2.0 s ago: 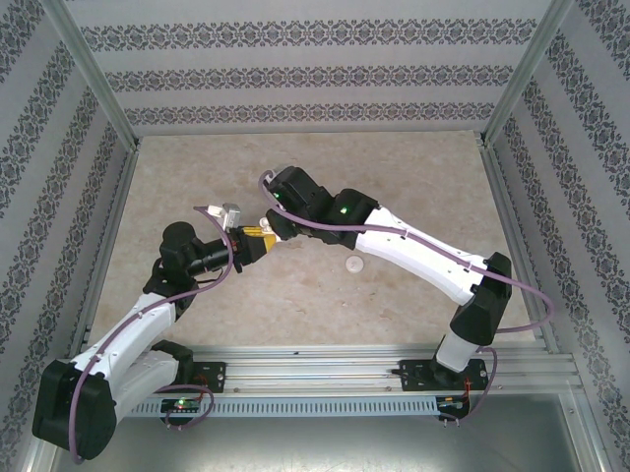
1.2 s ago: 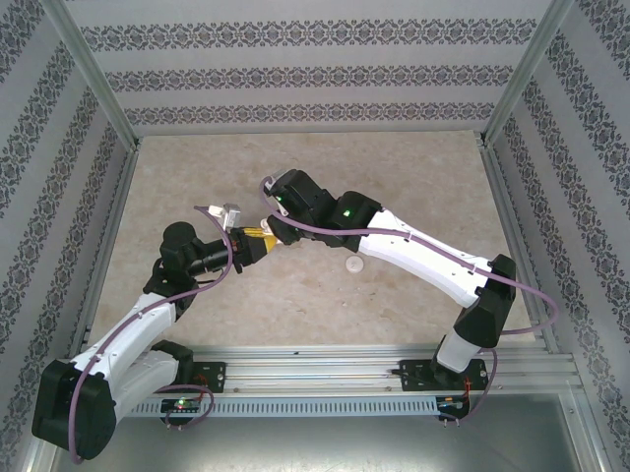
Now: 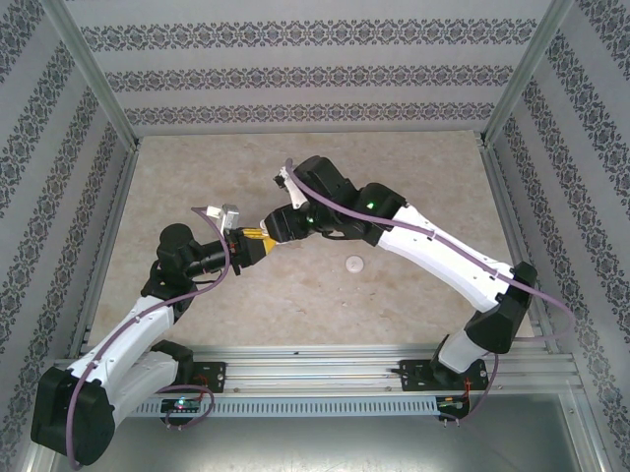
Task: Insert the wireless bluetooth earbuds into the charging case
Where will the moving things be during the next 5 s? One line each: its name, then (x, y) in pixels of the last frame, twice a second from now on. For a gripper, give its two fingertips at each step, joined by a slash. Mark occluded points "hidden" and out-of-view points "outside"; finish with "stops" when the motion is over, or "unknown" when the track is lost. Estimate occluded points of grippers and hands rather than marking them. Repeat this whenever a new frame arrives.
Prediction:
robot's right gripper: (271, 226)/(289, 218) (283, 217)/(300, 215) (283, 217)/(299, 215) (282, 220)/(296, 218) (283, 223)/(295, 222) (283, 224)/(292, 223) (285, 225)/(293, 223) stops

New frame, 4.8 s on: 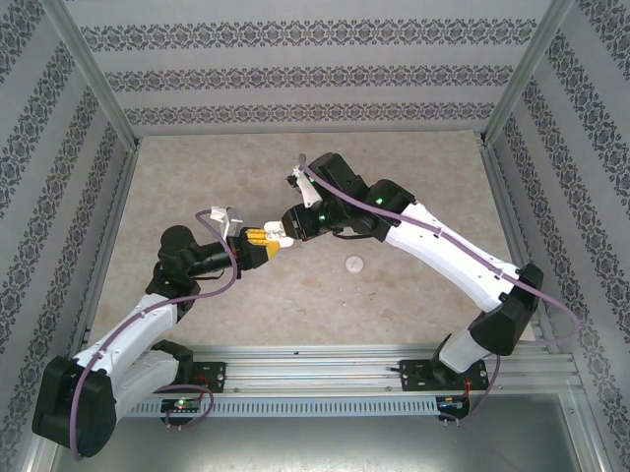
robot's right gripper: (286, 226)/(293, 224) (288, 228)/(294, 226) (287, 231)/(293, 228) (286, 234)/(293, 230) (285, 235)/(292, 231) (284, 235)/(290, 231) (273, 246)/(278, 241) (282, 234)/(294, 225) (279, 241)/(295, 229) (278, 238)/(295, 226) (281, 237)/(297, 225)

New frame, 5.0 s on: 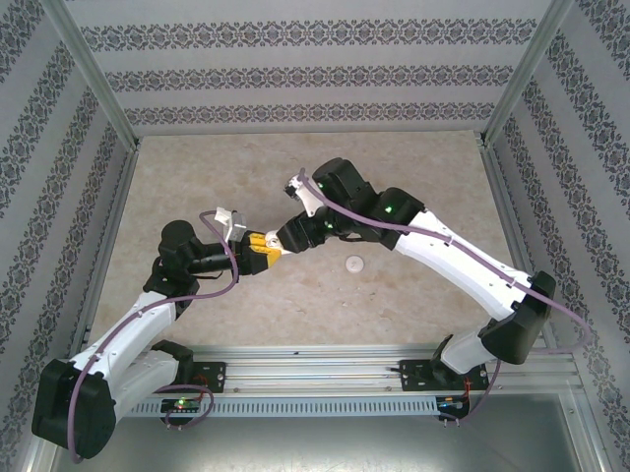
white charging case: (280, 242) (280, 240) (281, 239) (281, 239) (283, 238) (296, 252) (312, 274) stops
robot's left gripper: (279, 246)/(279, 251) (278, 245)/(279, 250) (278, 243)/(279, 248) (279, 243)/(280, 248) (280, 240)/(281, 244) (288, 256)/(290, 257) (308, 277)/(312, 278) (295, 260)/(313, 268) (224, 199)/(257, 211) (183, 226)/(218, 229) (193, 229)/(226, 233)
robot's right gripper: (281, 236)/(298, 224) (283, 227)/(300, 216) (280, 225)/(295, 219) (274, 232)/(284, 227) (291, 230)/(303, 224) (362, 244)/(381, 246) (400, 265)/(424, 273) (420, 250)/(456, 263) (430, 241)/(467, 249) (428, 235)/(464, 242) (413, 219)/(446, 222)

